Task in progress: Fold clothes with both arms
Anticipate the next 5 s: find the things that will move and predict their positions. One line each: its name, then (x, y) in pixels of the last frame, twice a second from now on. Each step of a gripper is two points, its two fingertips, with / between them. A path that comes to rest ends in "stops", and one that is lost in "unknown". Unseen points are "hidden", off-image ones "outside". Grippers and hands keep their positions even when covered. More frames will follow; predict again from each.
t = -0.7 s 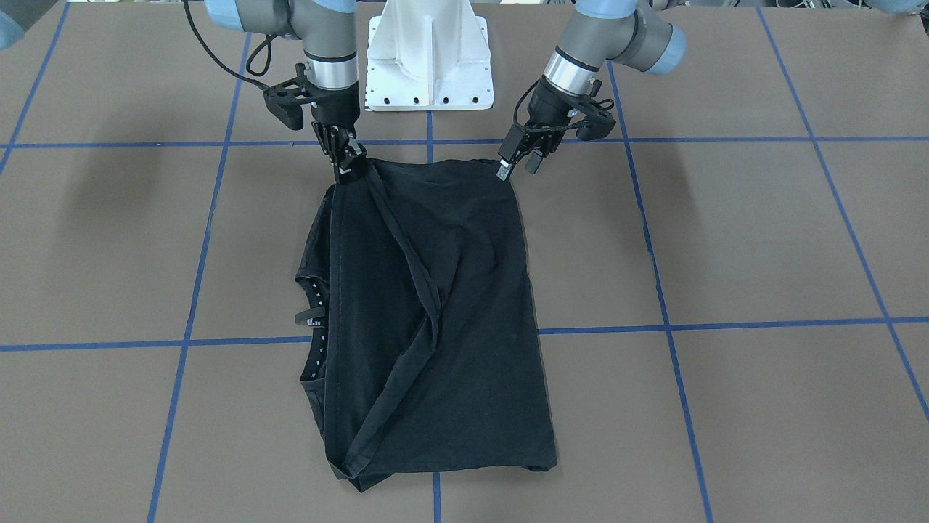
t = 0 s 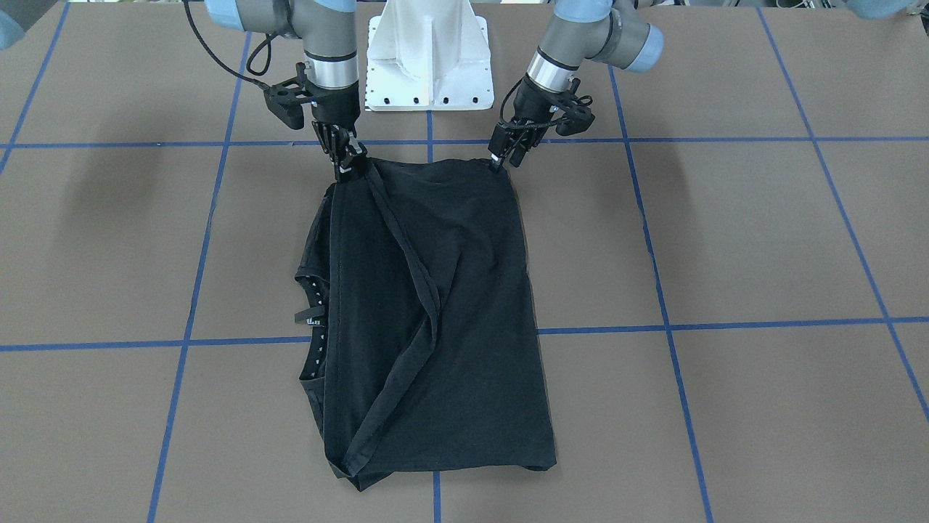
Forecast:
black T-shirt: (427, 323) (421, 308) (415, 294) (409, 282) (405, 283) (416, 341) (416, 349) stops
robot's left gripper: (511, 166)/(491, 172) (499, 169)/(488, 172) (491, 166)/(490, 166) (479, 122)/(478, 122) (480, 194)/(479, 194) (521, 340)/(520, 340) (572, 428)/(545, 446) (623, 384)/(575, 392) (775, 320)/(714, 302) outside/(919, 261) outside
robot's right gripper: (343, 182)/(342, 182) (342, 182)/(341, 181) (341, 180)/(341, 180) (313, 149)/(313, 149) (296, 197)/(295, 196) (309, 320)/(308, 319) (343, 443)/(317, 414) (276, 446)/(237, 403) (84, 370)/(28, 352) outside outside

